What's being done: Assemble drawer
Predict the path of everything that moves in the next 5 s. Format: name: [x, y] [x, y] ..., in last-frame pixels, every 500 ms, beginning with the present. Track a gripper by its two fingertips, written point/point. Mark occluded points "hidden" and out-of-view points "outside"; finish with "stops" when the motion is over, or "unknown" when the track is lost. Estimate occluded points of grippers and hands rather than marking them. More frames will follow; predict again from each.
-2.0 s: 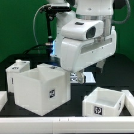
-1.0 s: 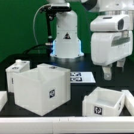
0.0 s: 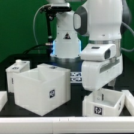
small white open drawer tray: [104, 103] [104, 103] [98, 83] [95, 70] [92, 71] [87, 73] [81, 78] [80, 79] stops
gripper: [101, 100]/[110, 93] [103, 98]/[108, 94] [100, 79]/[101, 79] [97, 66]/[97, 66] [98, 63]/[99, 63] [98, 64]/[99, 64] [83, 72]/[84, 72] [81, 74]/[85, 71] [75, 66]/[86, 62] [76, 57]/[90, 56] [70, 53]/[87, 51]

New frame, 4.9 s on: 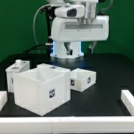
gripper: [71, 55]/[88, 54] [62, 48]/[83, 46] [62, 48]/[83, 47] [58, 50]/[82, 50] [57, 54]/[81, 56] [63, 58]/[86, 63] [61, 52]/[85, 61] [65, 52]/[89, 60] [63, 50]/[87, 57] [50, 59]/[73, 60] [51, 64]/[72, 65]

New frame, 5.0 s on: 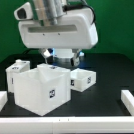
large white drawer housing: [42, 88] [42, 88] [42, 88] [42, 88] [42, 88] [42, 88] [42, 88] [41, 87] [46, 76] [52, 66] [63, 61]
gripper: [51, 64]/[72, 65] [58, 72]/[79, 72] [47, 71]/[67, 72] [42, 71]/[63, 71] [44, 81]/[65, 83] [41, 85]/[61, 88] [45, 86]/[53, 87] [49, 86]/[50, 86] [53, 80]/[54, 81] [57, 62]/[58, 62] [65, 55]/[66, 55]

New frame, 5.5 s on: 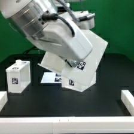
large white drawer housing: [74, 57] [89, 67] [98, 75] [100, 78] [91, 78] [86, 83] [95, 86] [108, 86] [112, 90] stops
gripper: [73, 64]/[74, 64] [78, 75]/[79, 75] [89, 83]/[90, 83] [91, 86]/[92, 86] [79, 93]/[80, 93] [73, 96]/[73, 96] [86, 103]/[86, 104] [101, 104]/[101, 104] [99, 101]/[101, 107] [96, 97]/[102, 112] [81, 88]/[86, 102]

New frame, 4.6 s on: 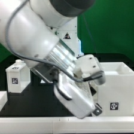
large white drawer housing: [113, 90] [113, 90] [113, 90] [113, 90] [113, 90] [113, 90] [113, 90] [113, 90] [112, 90] [111, 91] [115, 94]
gripper: [94, 96]/[99, 111] [81, 84]/[86, 97] [96, 58]/[109, 64] [99, 58]/[122, 60] [103, 59]/[127, 59] [84, 59]/[112, 58] [82, 64]/[109, 62] [77, 80]/[103, 79] [84, 81]/[94, 81] [90, 82]/[91, 81] [95, 85]/[96, 85]

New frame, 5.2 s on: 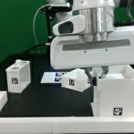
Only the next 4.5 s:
gripper: [96, 85]/[97, 85] [92, 85]/[101, 85] [78, 66]/[105, 64] [74, 58]/[102, 56] [69, 52]/[94, 49] [70, 53]/[94, 51] [70, 62]/[91, 59] [70, 62]/[90, 59] [77, 60]/[94, 57] [78, 67]/[90, 65]

